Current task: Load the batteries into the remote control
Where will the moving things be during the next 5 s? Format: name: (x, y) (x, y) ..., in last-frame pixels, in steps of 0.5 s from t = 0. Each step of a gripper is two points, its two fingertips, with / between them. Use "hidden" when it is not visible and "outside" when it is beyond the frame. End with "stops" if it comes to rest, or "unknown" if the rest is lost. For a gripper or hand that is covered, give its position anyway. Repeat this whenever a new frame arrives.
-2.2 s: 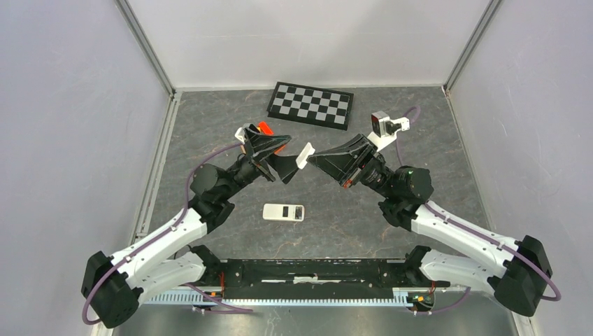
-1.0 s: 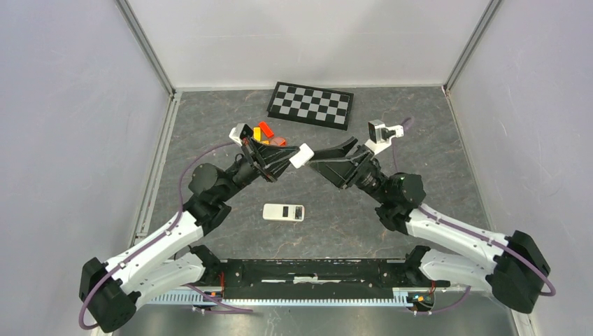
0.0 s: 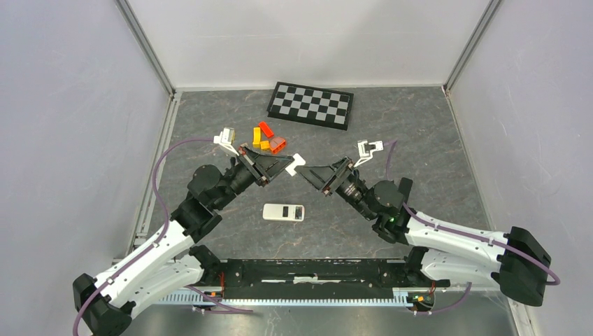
white battery cover: (296, 164) (295, 164) (297, 179) (299, 197) (300, 215) stops
robot's left gripper: (293, 157)/(293, 157) (292, 157)/(292, 157) (289, 163)/(292, 159) (272, 187)/(288, 179) (256, 215)/(273, 205) (257, 217)/(271, 209) stops
robot's right gripper: (296, 166)/(300, 167) (297, 164)/(298, 165) (297, 165)/(297, 165) (301, 191)/(301, 191) (299, 214)/(299, 214) (297, 211)/(297, 211) stops

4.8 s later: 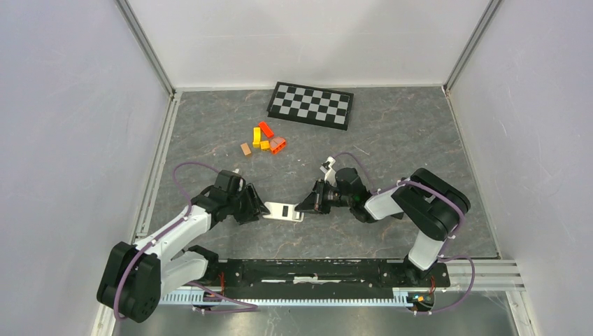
robot's left gripper: (258, 217)/(269, 212) (258, 218)/(268, 213) (258, 218)/(269, 213) (259, 218)/(269, 212) (259, 216)/(270, 211) (259, 216)/(270, 210) (259, 215)/(271, 209) (261, 214)/(271, 209) (266, 213)/(269, 211) (265, 212)/(269, 210) (248, 190)/(268, 181)
robot's right gripper: (296, 209)/(296, 209) (297, 208)/(297, 208) (298, 207)/(298, 207) (298, 207)/(298, 207) (300, 209)/(302, 210) (302, 210)/(307, 211) (300, 206)/(306, 207) (303, 209)/(304, 209) (301, 210)/(302, 211) (302, 209)/(302, 209) (298, 198)/(316, 192)

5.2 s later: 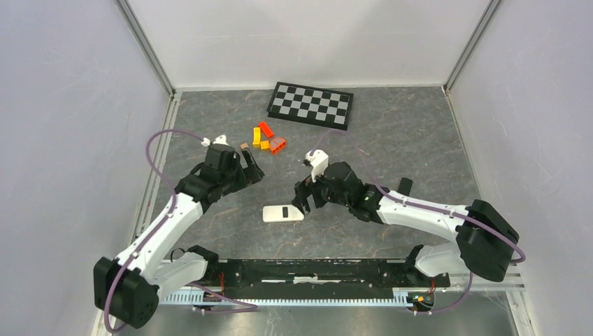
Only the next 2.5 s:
white battery cover: (298, 213) (298, 213) (297, 212) (325, 208) (353, 206) (372, 204)
white remote control: (284, 213) (284, 213) (283, 206) (316, 198) (351, 193) (373, 190)
robot's left gripper: (239, 183)/(261, 173) (209, 173)/(233, 162) (212, 171)/(237, 161) (220, 174)/(245, 166) (224, 179)/(248, 172) (209, 179)/(234, 171)
robot's right gripper: (292, 202)/(310, 187) (285, 220)/(291, 196) (285, 210)/(289, 198) (356, 184)/(369, 183) (363, 193)/(385, 195) (379, 173)/(406, 178)

